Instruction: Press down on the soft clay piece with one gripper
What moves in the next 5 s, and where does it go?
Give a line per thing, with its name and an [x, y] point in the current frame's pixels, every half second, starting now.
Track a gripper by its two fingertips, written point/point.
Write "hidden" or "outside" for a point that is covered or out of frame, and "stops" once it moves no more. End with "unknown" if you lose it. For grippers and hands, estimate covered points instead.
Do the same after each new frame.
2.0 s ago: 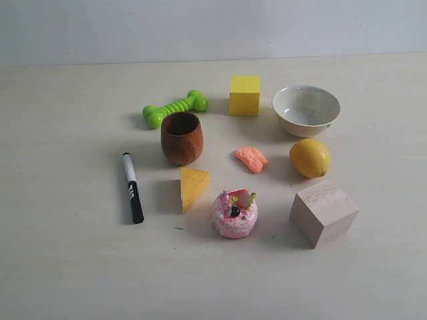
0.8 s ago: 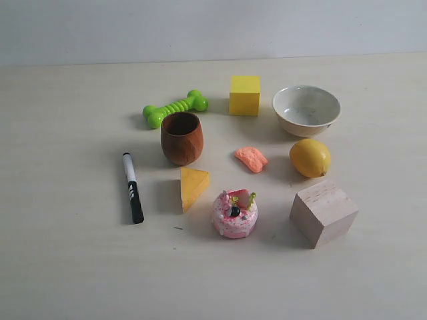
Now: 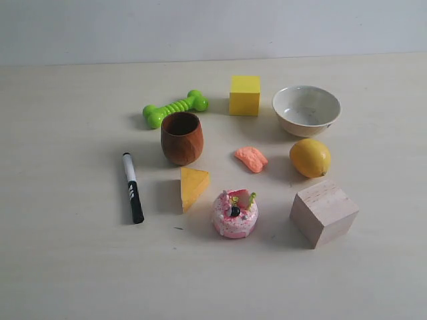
robot's right gripper: outside outside [374, 36]/[374, 36] [332, 102]/[332, 102] [254, 121]/[255, 121] [247, 133]/[247, 133] [246, 127]/[247, 127] [258, 135]/[258, 136] [260, 134]/[261, 134] [258, 147]/[258, 147] [254, 155]/[255, 155]

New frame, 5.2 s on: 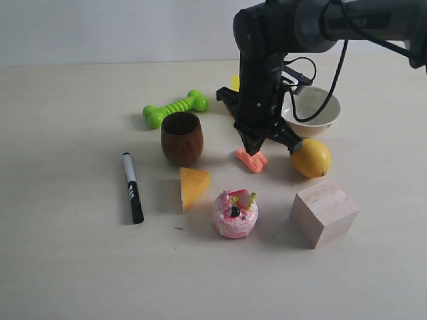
robot's right gripper: [253, 152]/[253, 153] [252, 157]/[252, 158] [250, 163]/[250, 163] [249, 170]/[249, 170] [248, 170]/[248, 170] [246, 172]/[246, 172] [246, 172]/[246, 172] [245, 172]/[246, 172] [246, 167]/[246, 167] [246, 160]/[246, 160] [239, 156]/[239, 156]

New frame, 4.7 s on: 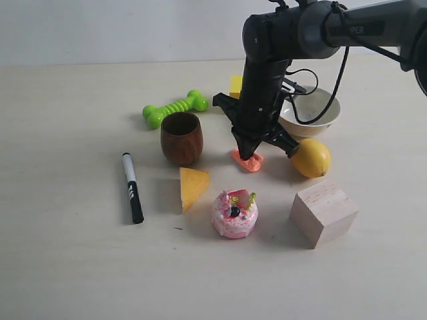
robot's right gripper: [245, 158]/[245, 159] [239, 152]/[239, 152] [250, 137]/[251, 137] [310, 93]/[310, 93] [330, 68]/[330, 68] [360, 25]/[361, 25] outside outside outside outside outside

